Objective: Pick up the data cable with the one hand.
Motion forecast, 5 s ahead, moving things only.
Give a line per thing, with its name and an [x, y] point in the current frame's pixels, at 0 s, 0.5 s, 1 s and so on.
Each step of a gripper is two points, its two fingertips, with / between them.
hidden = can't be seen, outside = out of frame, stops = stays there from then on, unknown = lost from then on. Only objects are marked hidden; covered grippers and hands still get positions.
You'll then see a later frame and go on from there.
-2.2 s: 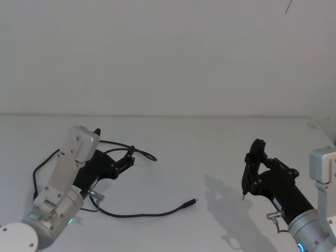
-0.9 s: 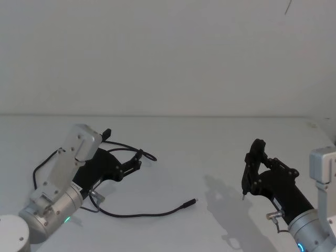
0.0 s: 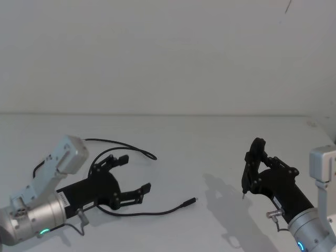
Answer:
black data cable: [109, 171] [109, 171] [109, 171] [109, 171] [109, 171] [108, 171] [106, 170] [106, 166] [106, 162] [104, 159] [104, 158]
black electric screwdriver: [252, 167] [252, 167] [252, 167] [252, 167] [252, 167] [252, 167] [252, 167] [252, 167] [252, 167] [249, 155] [240, 123]
left gripper: [128, 159]/[150, 186] [127, 171]/[145, 201] [128, 181]/[143, 212] [133, 187]/[145, 218] [139, 194]/[148, 221] [143, 200]/[149, 217] [145, 206]/[146, 213] [144, 196]/[146, 201] [144, 183]/[145, 187] [141, 177]/[143, 182] [140, 175]/[142, 180]
right gripper: [248, 155]/[259, 152] [248, 154]/[259, 152] [248, 154]/[259, 152] [248, 155]/[259, 152] [248, 156]/[259, 153] [248, 156]/[259, 153] [248, 156]/[259, 153] [248, 156]/[259, 153] [248, 156]/[259, 153] [246, 144]/[258, 143] [239, 111]/[250, 110]

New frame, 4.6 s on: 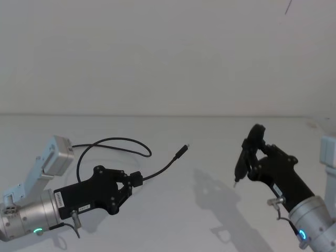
black electric screwdriver: [248, 153] [238, 115] [230, 90] [221, 92] [215, 94] [217, 93] [217, 98] [219, 101] [220, 102] [218, 102] [216, 103]
right gripper: [245, 142]/[257, 141] [237, 103]/[248, 102] [230, 78]/[241, 77] [221, 79]/[232, 79] [215, 82]/[226, 82] [217, 81]/[227, 81] [217, 86]/[227, 85] [219, 88]/[230, 87] [220, 90]/[231, 89] [219, 89]/[229, 88] [216, 90]/[227, 89]

